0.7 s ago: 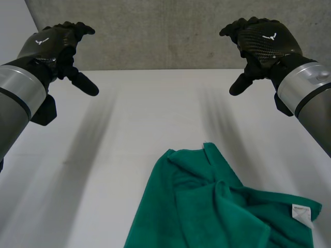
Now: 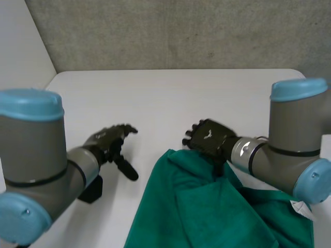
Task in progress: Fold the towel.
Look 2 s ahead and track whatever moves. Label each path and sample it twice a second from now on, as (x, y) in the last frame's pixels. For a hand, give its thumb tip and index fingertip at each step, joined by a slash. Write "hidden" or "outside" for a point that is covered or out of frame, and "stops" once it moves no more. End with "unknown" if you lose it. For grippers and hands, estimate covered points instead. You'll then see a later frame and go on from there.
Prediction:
green towel: (215, 213) (195, 162) (181, 147) (179, 152) (178, 103)
left robot hand: (136, 178)/(137, 131) (139, 189)/(139, 141) (140, 176)/(138, 131) (146, 154)/(147, 113) (125, 71)/(127, 48)
right robot hand: (218, 176)/(184, 143) (203, 112)/(188, 92) (203, 113)/(190, 93) (199, 127)/(183, 107) (217, 78)/(207, 57)

